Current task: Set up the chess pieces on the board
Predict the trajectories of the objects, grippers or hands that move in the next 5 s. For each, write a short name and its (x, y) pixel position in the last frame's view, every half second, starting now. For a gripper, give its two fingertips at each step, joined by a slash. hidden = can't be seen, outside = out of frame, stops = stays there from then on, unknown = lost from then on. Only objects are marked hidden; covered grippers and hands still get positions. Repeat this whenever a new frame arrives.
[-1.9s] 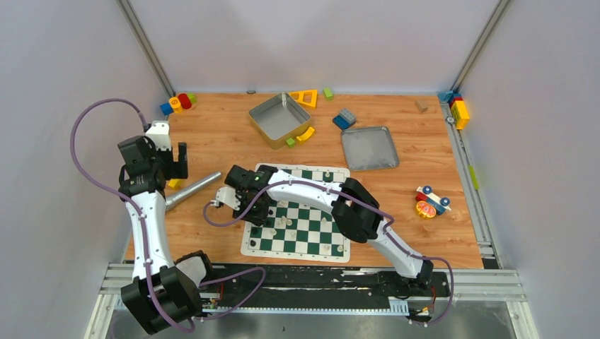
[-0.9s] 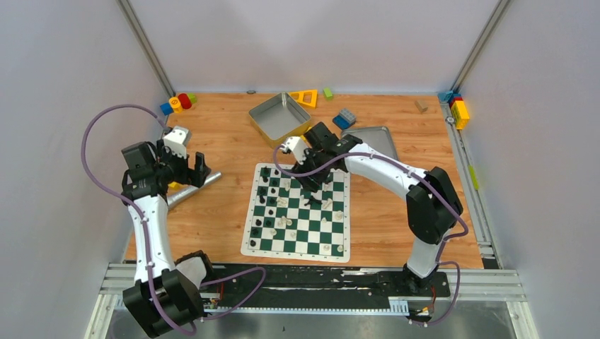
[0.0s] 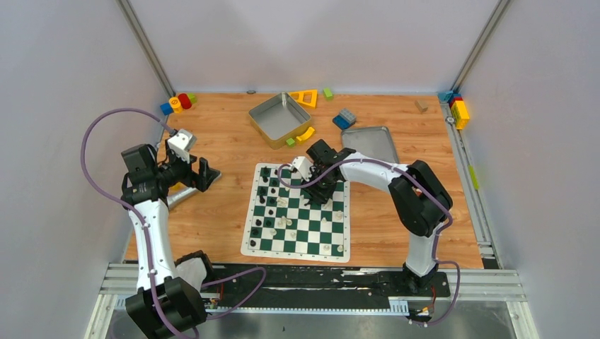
tall black chess piece: (314, 200) (315, 199) (305, 197) (295, 194) (292, 193) (292, 189) (297, 162) (296, 154) stops
robot's left gripper: (197, 158)/(219, 171) (202, 157)/(221, 172) (244, 163)/(253, 185) (284, 177)/(282, 202) (293, 188)/(290, 202) (292, 186)/(292, 186) (293, 160)/(293, 160) (293, 152)/(293, 152) (293, 152)/(293, 152) (285, 152)/(295, 169) (239, 144)/(258, 163)
robot's right gripper: (318, 203)/(321, 197) (318, 201)/(319, 199) (303, 188)/(304, 187) (295, 195)/(295, 194) (295, 197)/(295, 196) (299, 192)/(299, 186) (309, 153)/(313, 144) (301, 152)/(303, 149) (297, 155)/(298, 154) stops

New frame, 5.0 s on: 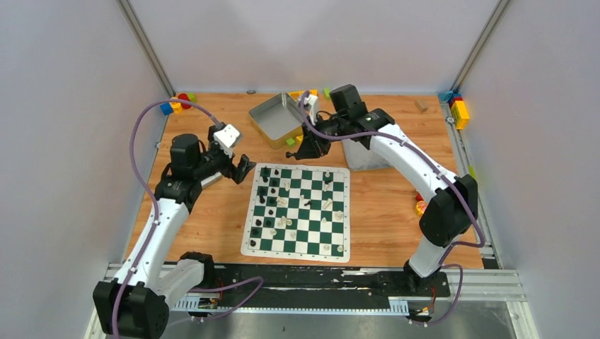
tall black chess piece: (292, 155) hidden hidden hidden hidden hidden (259, 211) stops
robot's left gripper: (235, 144)/(255, 162) (170, 153)/(198, 158) (162, 160)/(190, 162) (161, 160)/(190, 162) (160, 160)/(189, 162) (160, 160)/(189, 162) (166, 159)/(193, 161) (193, 158)/(216, 170) (201, 161)/(221, 174) stops
robot's right gripper: (296, 157)/(297, 155) (270, 192)/(271, 189) (269, 205)/(269, 203) (267, 209)/(267, 206) (266, 210)/(266, 207) (265, 214)/(265, 206) (271, 208)/(272, 196) (313, 194)/(318, 184) (309, 201)/(312, 192) (308, 203)/(310, 196) (308, 204)/(309, 201)

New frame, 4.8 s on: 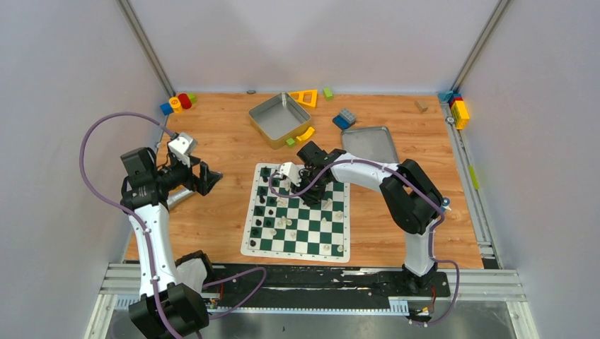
black chess pawn: (307, 203) (307, 203) (307, 203) (302, 195) (300, 183) hidden hidden hidden hidden hidden hidden
robot's left gripper: (201, 160)/(221, 174) (201, 160)/(221, 174) (206, 159)/(224, 175) (244, 165)/(255, 186) (288, 177)/(290, 195) (292, 168)/(295, 182) (294, 173)/(295, 182) (296, 176)/(297, 180) (295, 178)/(295, 178) (277, 197)/(277, 197) (267, 231)/(267, 231)
robot's right gripper: (308, 205)/(309, 201) (308, 204)/(309, 202) (308, 203)/(308, 202) (300, 198)/(301, 197) (298, 179)/(298, 178) (299, 179)/(299, 179) (298, 179)/(299, 179) (298, 179)/(298, 178) (297, 181)/(299, 178) (317, 181)/(322, 176) (324, 184)/(328, 179)

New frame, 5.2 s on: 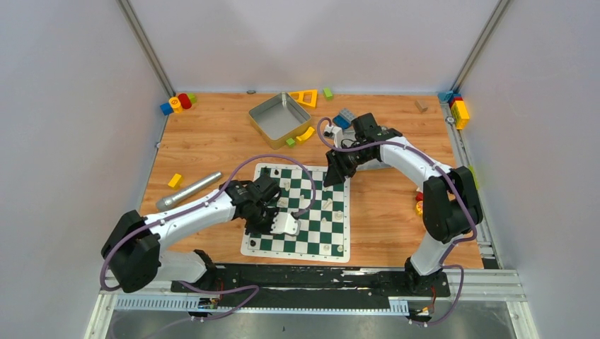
robot's left gripper: (264, 232)/(264, 232) (265, 234)/(265, 234) (266, 234)/(265, 234) (268, 226)/(265, 239) (270, 208)/(268, 231) (267, 201)/(267, 225) (266, 200)/(266, 224) stops

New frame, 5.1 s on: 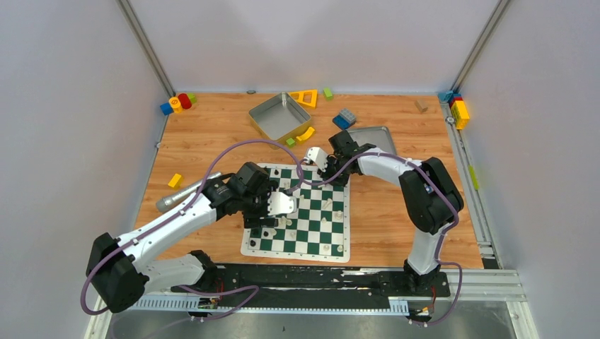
robot's left gripper: (264, 198)/(264, 222) (266, 196)/(266, 220) (265, 194)/(266, 218) (264, 194)/(265, 218) (263, 193)/(264, 217) (263, 189)/(266, 213) (268, 176)/(274, 198) (299, 182)/(299, 197) (314, 187)/(313, 199) stops
robot's right gripper: (332, 184)/(332, 183) (332, 187)/(333, 183) (332, 188)/(333, 182) (329, 186)/(331, 180) (329, 185)/(329, 183) (329, 185)/(330, 183) (326, 187)/(327, 186) (320, 194)/(320, 193) stops

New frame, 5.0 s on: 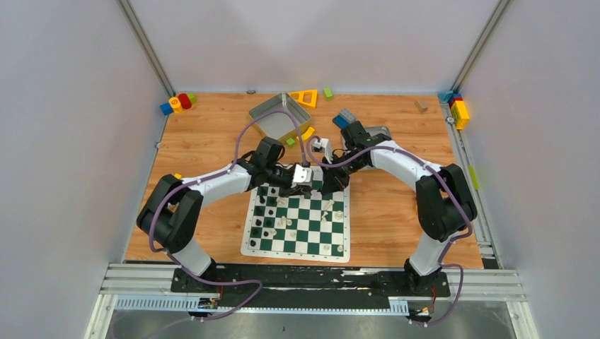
black chess pawn: (320, 192) (321, 191) (320, 192) (320, 193) (320, 193) (320, 193) (319, 183) (318, 168) (317, 158) stops
robot's left gripper: (312, 191)/(312, 195) (314, 185)/(312, 199) (318, 186)/(315, 201) (319, 187)/(317, 198) (320, 190)/(319, 197) (321, 191)/(320, 194) (320, 189)/(319, 192) (313, 164)/(314, 166) (316, 156)/(316, 158) stops
robot's right gripper: (322, 193)/(323, 192) (322, 192)/(323, 191) (322, 193)/(322, 192) (321, 194)/(322, 193) (321, 195)/(322, 194) (321, 194)/(322, 193) (324, 191)/(326, 185) (325, 163)/(328, 156) (320, 154)/(323, 150) (319, 156)/(320, 153) (318, 157)/(319, 156)

